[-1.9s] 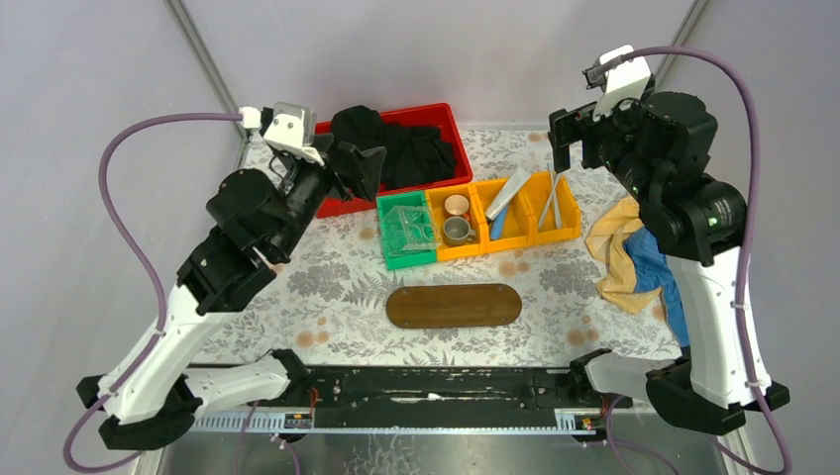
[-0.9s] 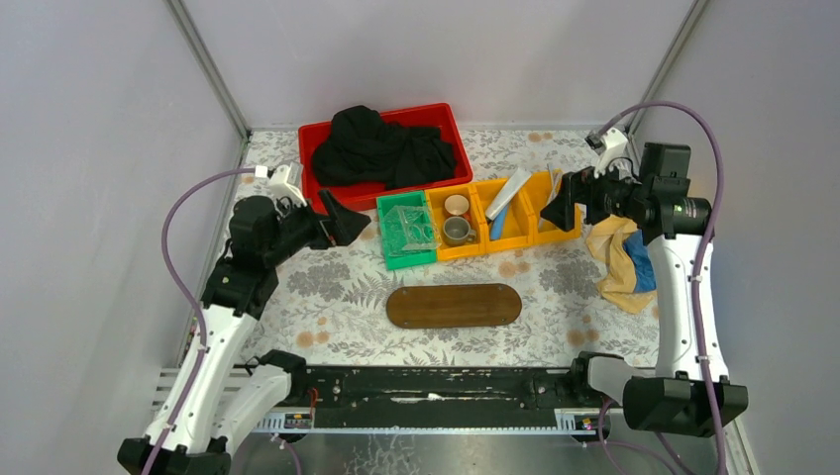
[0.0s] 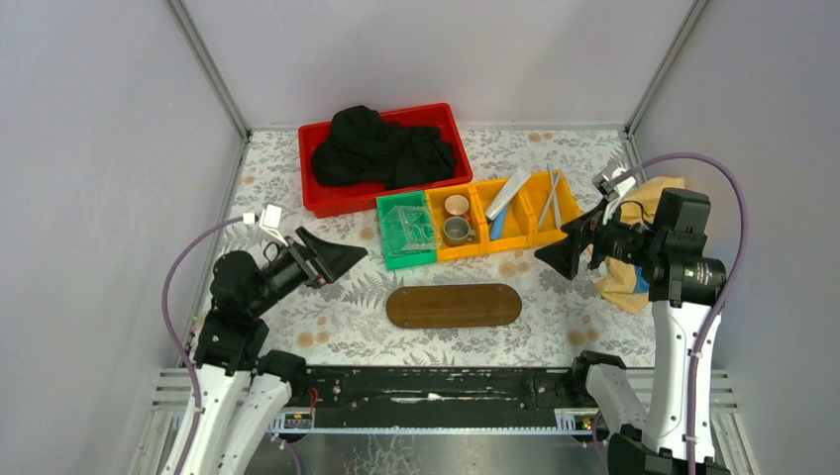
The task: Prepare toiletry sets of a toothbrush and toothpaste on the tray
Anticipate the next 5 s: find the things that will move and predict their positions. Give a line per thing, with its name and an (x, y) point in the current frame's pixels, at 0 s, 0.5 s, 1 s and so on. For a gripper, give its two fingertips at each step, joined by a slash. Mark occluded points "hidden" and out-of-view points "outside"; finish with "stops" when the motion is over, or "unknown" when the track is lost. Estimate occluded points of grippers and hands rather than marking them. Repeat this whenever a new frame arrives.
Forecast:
clear textured toothbrush holder: (411, 228) (411, 228) (411, 228) (411, 228) (410, 217) (429, 248) (443, 284) (446, 299) (451, 303) (455, 304) (458, 302)
robot's left gripper: (353, 254)/(367, 249) (371, 253)/(380, 243) (386, 235)/(402, 226) (402, 224)/(409, 220) (406, 208)/(406, 208) (417, 235)/(417, 235) (434, 276)/(434, 276) (436, 287)/(436, 287) (441, 290)/(441, 290) stops

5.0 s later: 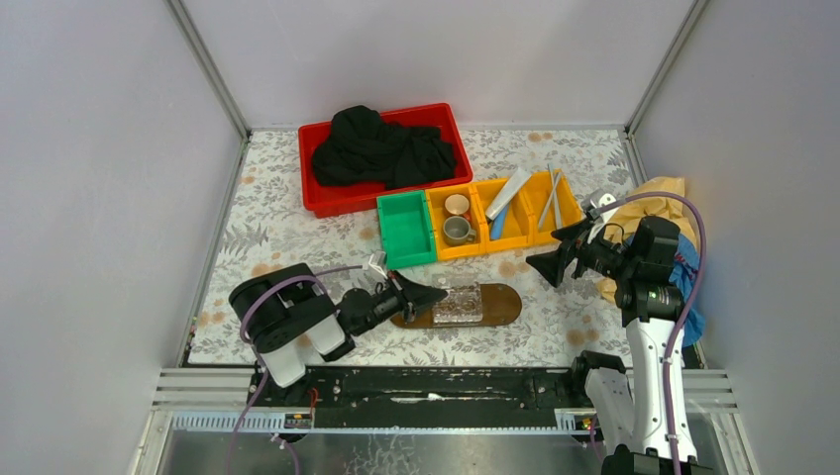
robot's left gripper: (446, 288)/(446, 288) (446, 286)/(446, 286) (446, 285)/(446, 284) (446, 290)/(446, 290) (443, 296)/(445, 288) (434, 303)/(437, 286) (426, 289)/(425, 275) (375, 272)/(392, 268) (369, 214)/(405, 222) (346, 218)/(376, 221) (341, 217)/(372, 221)
robot's right gripper: (528, 257)/(551, 233) (528, 257)/(552, 233) (528, 257)/(552, 233) (528, 257)/(552, 233) (528, 257)/(552, 233) (528, 257)/(552, 232) (528, 258)/(551, 233) (521, 273)/(538, 244) (479, 225)/(491, 196) (460, 230)/(464, 209) (471, 243)/(469, 217)

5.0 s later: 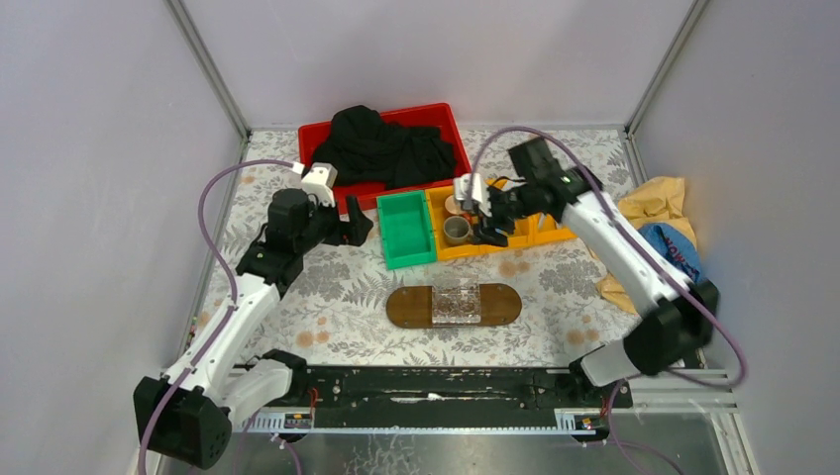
gray mug: (457, 231) (457, 231) (457, 231) (457, 231) (457, 231) (457, 231) (457, 231) (457, 231) (459, 232) (457, 213) (472, 224)
robot's left gripper: (341, 217)/(373, 222) (349, 220)/(380, 227) (353, 206)/(381, 204) (344, 198)/(372, 190) (351, 202)/(378, 192) (343, 206)/(368, 195) (343, 207)/(366, 194) (345, 211)/(367, 197) (347, 211)/(367, 195) (351, 209)/(370, 193) (361, 194)/(378, 181)
robot's right gripper: (473, 243)/(471, 216) (484, 250)/(485, 223) (494, 219)/(494, 192) (489, 219)/(485, 194) (482, 222)/(474, 199) (457, 228)/(449, 216) (455, 228)/(448, 218) (453, 227)/(446, 219) (450, 227)/(448, 226) (451, 210)/(450, 208) (462, 189)/(462, 187)

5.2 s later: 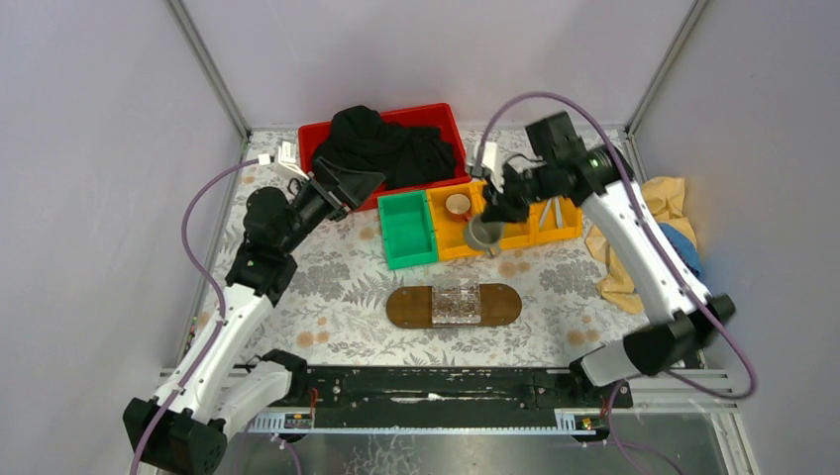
gray mug: (482, 235) (502, 270) (510, 292) (509, 296) (509, 303) (501, 297) stops
robot's left gripper: (366, 185)/(382, 174) (375, 202)/(392, 197) (373, 231)/(391, 236) (364, 238)/(386, 247) (364, 249)/(387, 259) (362, 248)/(387, 261) (362, 248)/(386, 261) stops
robot's right gripper: (483, 218)/(483, 216) (508, 260)/(509, 258) (514, 279)/(515, 277) (515, 282)/(516, 280) (513, 290)/(514, 288) (505, 284)/(506, 282) (504, 283)/(505, 281) (503, 285)/(504, 283) (502, 292)/(509, 278) (504, 272)/(515, 242) (465, 209)/(471, 190)

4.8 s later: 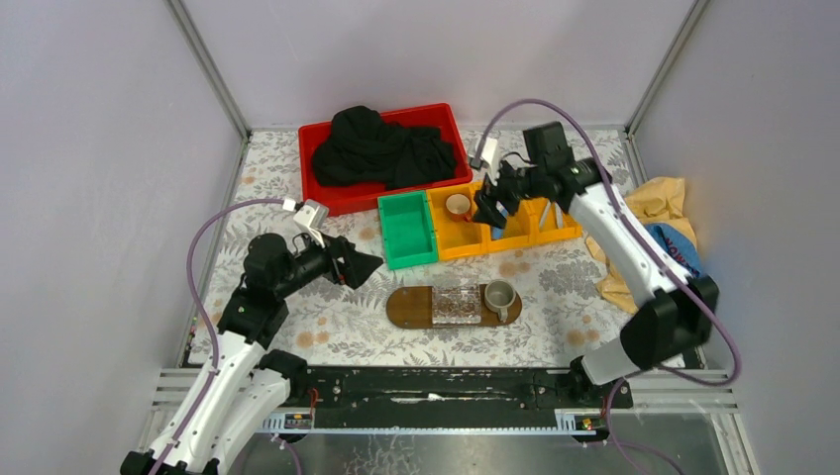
orange mug: (457, 206) (457, 206) (457, 206) (457, 206) (458, 205) (462, 199) (478, 198) (492, 207) hidden hidden hidden
robot's left gripper: (358, 246)/(383, 259) (353, 243)/(379, 256) (350, 241)/(376, 254) (349, 241)/(375, 254) (349, 241)/(375, 254) (353, 242)/(377, 254) (391, 243)/(406, 254) (466, 205)/(493, 220) (482, 198)/(503, 214) (478, 201)/(490, 211) (483, 207)/(484, 207)
robot's right gripper: (473, 219)/(481, 192) (457, 212)/(462, 197) (451, 217)/(458, 202) (454, 221)/(457, 214) (453, 216)/(453, 216) (454, 196)/(454, 196) (473, 195)/(473, 195) (483, 199)/(483, 199) stops

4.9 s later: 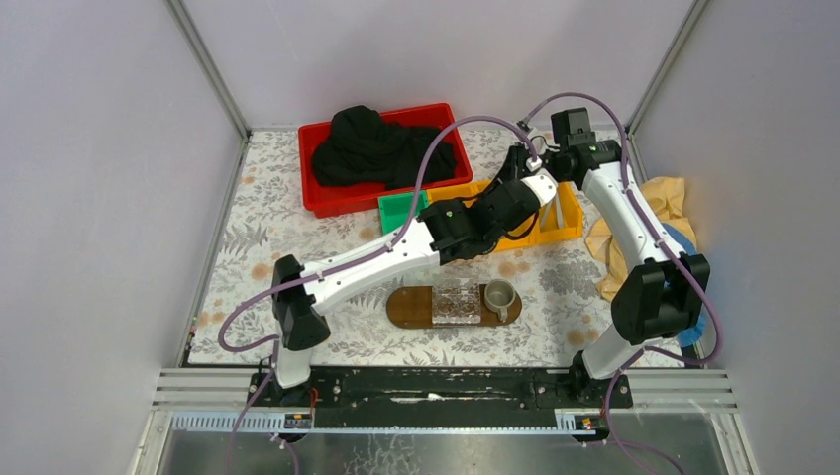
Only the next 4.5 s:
orange mug: hidden hidden (422, 246) (407, 270) (402, 266) (411, 270) (405, 265) (403, 273) stops
robot's left gripper: (484, 207)/(484, 207) (459, 222)/(459, 222) (410, 258)/(410, 258) (398, 287)/(398, 287) (393, 281)/(394, 281) (402, 282)/(402, 282) (396, 277)/(397, 277) (393, 286)/(393, 287) stops
robot's right gripper: (480, 199)/(481, 200) (475, 192)/(482, 203) (493, 206)/(499, 201) (522, 228)/(528, 221) (529, 229)/(533, 221) (529, 232)/(534, 224) (529, 235)/(533, 227) (481, 238)/(485, 220) (415, 267)/(421, 248) (413, 267)/(415, 261)

